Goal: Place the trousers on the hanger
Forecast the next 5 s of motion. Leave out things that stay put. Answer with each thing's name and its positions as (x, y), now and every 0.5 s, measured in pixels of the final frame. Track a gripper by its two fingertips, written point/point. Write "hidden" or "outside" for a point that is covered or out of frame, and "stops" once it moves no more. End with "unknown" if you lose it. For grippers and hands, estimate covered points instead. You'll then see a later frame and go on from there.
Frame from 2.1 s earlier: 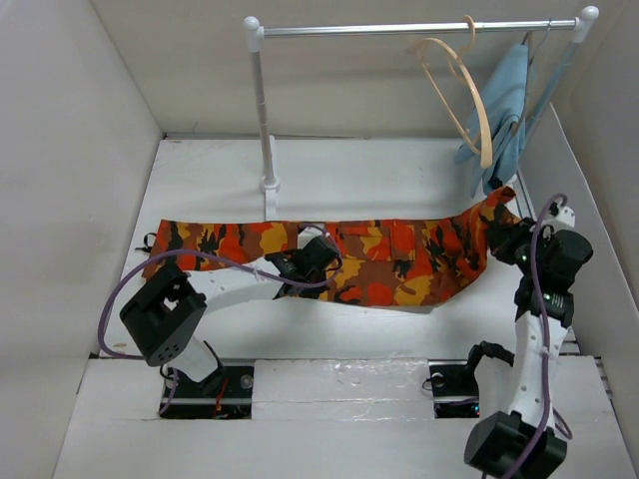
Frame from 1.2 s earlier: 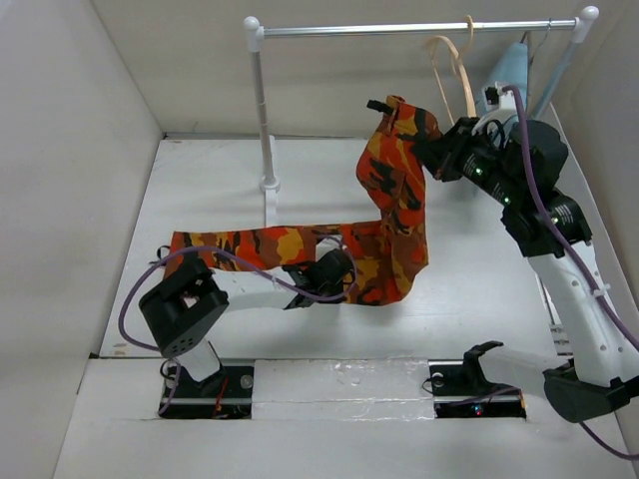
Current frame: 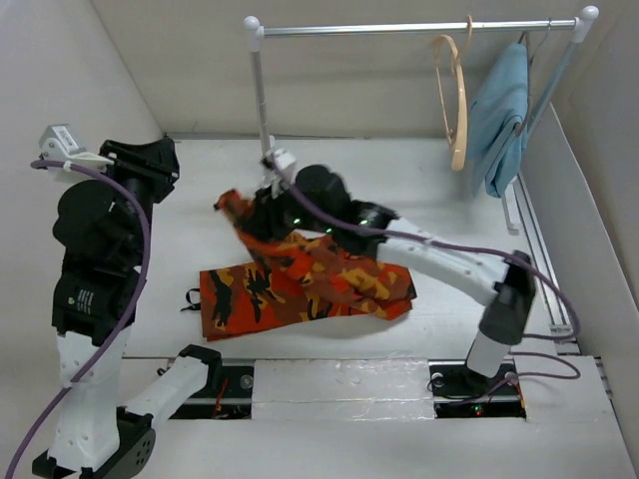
robot's left gripper: (166, 145)/(173, 137) (219, 210)/(229, 203) (246, 286)/(252, 280) (239, 286)/(244, 279) (239, 283)/(243, 277) (227, 261)/(232, 256) (240, 218)/(247, 213) (320, 279)/(328, 278) (325, 257)/(327, 256) (321, 255)/(338, 254) (317, 262)/(333, 261)
robot's right gripper: (240, 228)/(247, 223) (290, 278)/(290, 278) (387, 284)/(387, 284) (399, 301)/(399, 301) (367, 241)/(381, 237) (392, 244)/(392, 244) (370, 244)/(370, 244) (366, 262)/(369, 262) (411, 115)/(411, 115) (448, 106)/(479, 99) (459, 122)/(466, 121)

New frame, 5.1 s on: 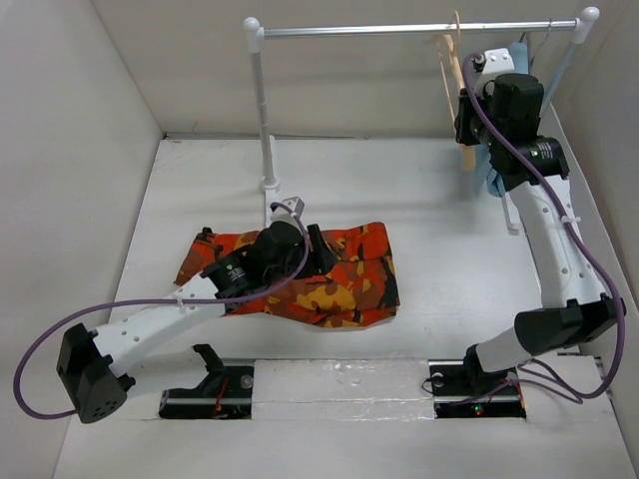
orange camouflage trousers: (302, 276) (302, 276) (302, 276) (302, 276) (302, 276) (302, 276) (302, 276) (302, 276) (302, 276) (311, 273) (335, 268)
beige wooden hanger: (457, 95) (458, 122) (429, 173) (412, 201) (412, 224) (417, 237) (409, 259) (394, 278) (389, 279) (381, 277) (367, 272)
robot's left gripper: (317, 260)/(336, 258) (339, 202)/(362, 201) (378, 179)/(403, 178) (394, 188)/(418, 186) (405, 199)/(410, 199) (402, 222)/(413, 221) (401, 244)/(404, 243) (384, 269)/(387, 268) (379, 267)/(382, 266) (374, 268)/(377, 267) (355, 263)/(358, 262)
robot's right gripper: (459, 120)/(466, 119) (465, 139)/(472, 138) (437, 200)/(443, 198) (415, 227)/(421, 225) (416, 247)/(422, 245) (416, 262)/(422, 260) (406, 281)/(431, 270) (410, 270)/(410, 270) (383, 266)/(395, 262) (386, 274)/(386, 274) (425, 250)/(425, 250)

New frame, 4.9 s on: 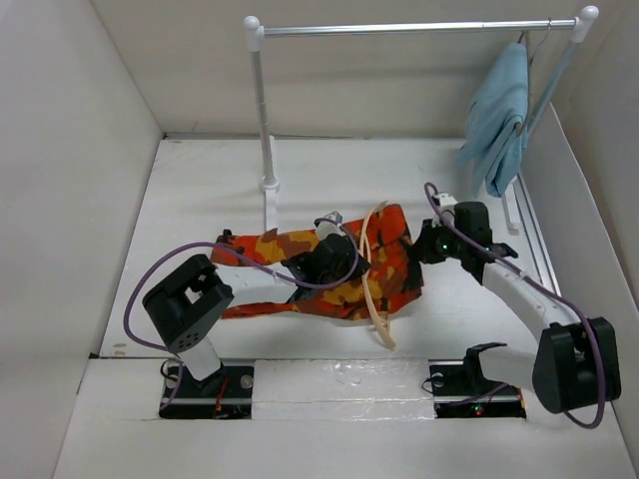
orange camouflage trousers: (324, 268) (341, 269) (349, 270) (349, 266) (337, 243) (336, 242) (355, 221) (388, 179) (410, 142) (415, 139) (412, 138)
beige wooden hanger: (373, 274) (359, 271) (347, 269) (341, 255) (346, 216) (350, 213) (361, 187) (391, 135) (415, 92) stops
robot's left gripper: (365, 264)/(368, 263) (337, 264)/(341, 263) (336, 258)/(340, 258) (345, 227)/(349, 226) (353, 177)/(358, 177) (362, 186)/(366, 185) (344, 168)/(364, 165) (306, 142)/(335, 138) (309, 200)/(336, 199) (310, 212)/(338, 211) (302, 200)/(343, 197)
robot's right gripper: (409, 252)/(409, 252) (445, 253)/(445, 253) (441, 258)/(441, 258) (436, 255)/(451, 254) (396, 223)/(408, 210) (331, 237)/(343, 233) (338, 216)/(338, 216) (372, 134)/(373, 134) (388, 97)/(388, 97) (396, 104)/(399, 108) (411, 97)/(433, 107)

